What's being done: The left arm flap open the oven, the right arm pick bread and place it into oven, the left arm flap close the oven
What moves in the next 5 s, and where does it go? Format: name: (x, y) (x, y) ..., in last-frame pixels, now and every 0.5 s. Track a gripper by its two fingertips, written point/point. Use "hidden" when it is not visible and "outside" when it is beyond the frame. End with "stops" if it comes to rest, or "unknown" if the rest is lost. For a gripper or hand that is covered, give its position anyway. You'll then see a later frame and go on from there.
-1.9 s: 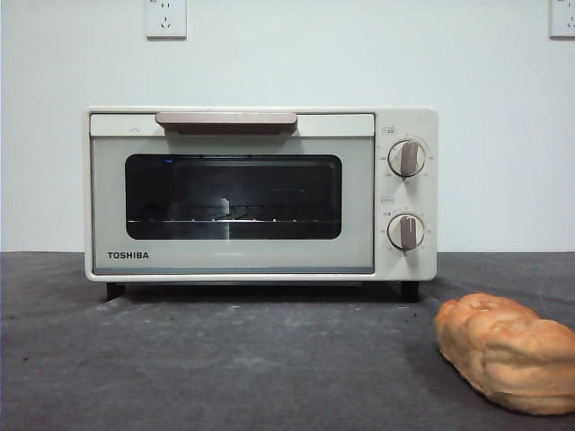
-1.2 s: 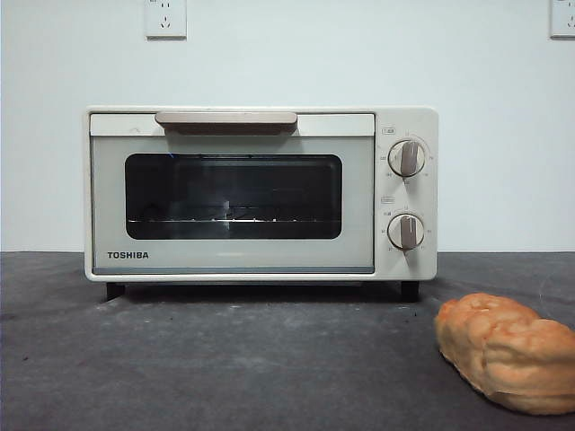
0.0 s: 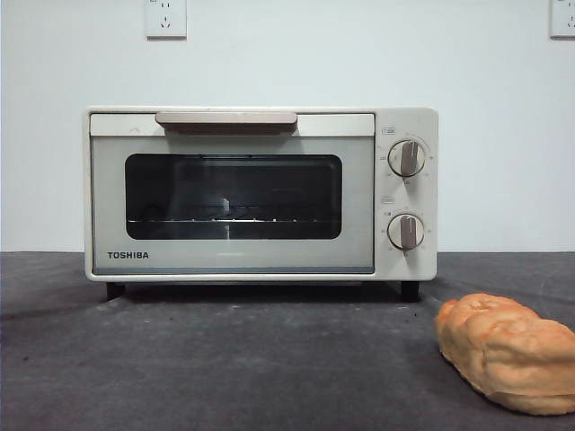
golden bread loaf: (510, 354) (510, 354) (510, 354) (510, 354) (510, 354) (508, 355) (497, 235) (505, 83) (512, 47) stops
oven door with glass window and handle: (233, 193) (233, 193) (233, 193) (233, 193) (233, 193) (233, 193) (233, 193) (233, 193) (233, 193) (230, 196) (218, 228)
left gripper: outside outside outside outside outside outside outside (158, 54)/(164, 48) (205, 107)/(211, 101) (221, 126)/(228, 121) (227, 185)/(237, 179)
right gripper: outside outside outside (515, 144)/(573, 160) (452, 303)/(542, 315) (463, 340)/(524, 338) (454, 219)/(516, 216) (465, 74)/(535, 60) (475, 40)/(545, 27) (478, 43)/(547, 30) (478, 44)/(547, 31)

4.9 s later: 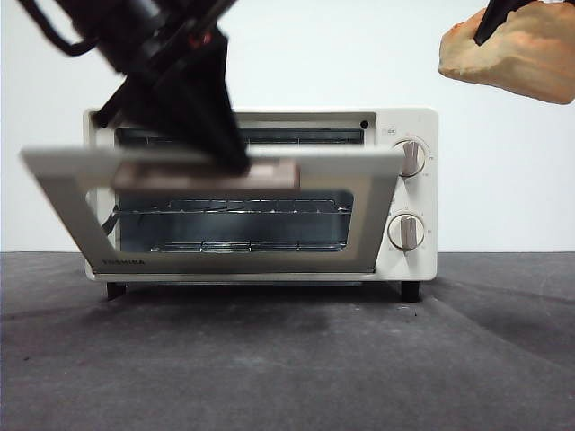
golden bread loaf: (513, 51) (513, 51) (501, 58) (330, 118) (270, 173) (251, 201) (251, 207) stops
oven door with glass window and handle: (219, 209) (214, 302) stops
left gripper: (238, 174)/(248, 169) (184, 222)/(196, 216) (148, 139)/(160, 134) outside outside outside outside outside outside outside outside
right gripper: (478, 44)/(547, 31) (478, 44)/(547, 31) (460, 48)/(532, 32) (302, 97)/(357, 102) (252, 154)/(296, 162) (235, 183)/(278, 197) (228, 192)/(290, 208) (219, 150)/(295, 172) (251, 60)/(328, 91) (307, 10)/(376, 53) (349, 0)/(409, 61)

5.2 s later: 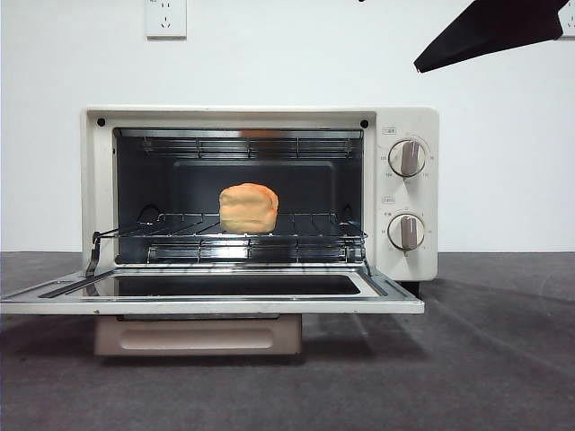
golden bread loaf: (249, 208) (249, 208) (249, 208) (249, 208) (249, 208) (253, 198) (256, 192) (256, 199) stops
oven door with glass window and handle: (214, 301) (214, 301) (214, 301) (214, 301) (214, 301) (214, 263) (228, 191) stops
left gripper: outside (1, 74)/(3, 68) (14, 193)/(23, 184) (14, 268)/(23, 260) (32, 328)/(41, 319) (56, 298)/(63, 289) (95, 212)/(100, 203) (93, 161)/(97, 153) (69, 75)/(74, 66) outside outside
right gripper: (361, 0)/(418, 68) (361, 0)/(418, 68) (364, 4)/(422, 73) (364, 4)/(422, 74) (364, 4)/(422, 74) (364, 4)/(422, 74) (364, 5)/(422, 74) (365, 8)/(425, 77) (365, 7)/(424, 75) (365, 10)/(426, 75) (353, 4)/(411, 59)

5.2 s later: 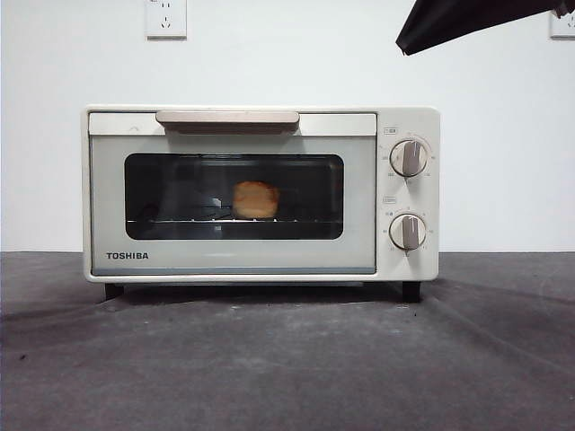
right gripper: (346, 0)/(402, 50) (346, 0)/(402, 50) (346, 0)/(402, 50) (346, 0)/(402, 50) (346, 0)/(402, 50) (346, 0)/(402, 50) (346, 0)/(402, 50) (346, 0)/(402, 50) (372, 0)/(427, 41) (485, 0)/(538, 10) outside

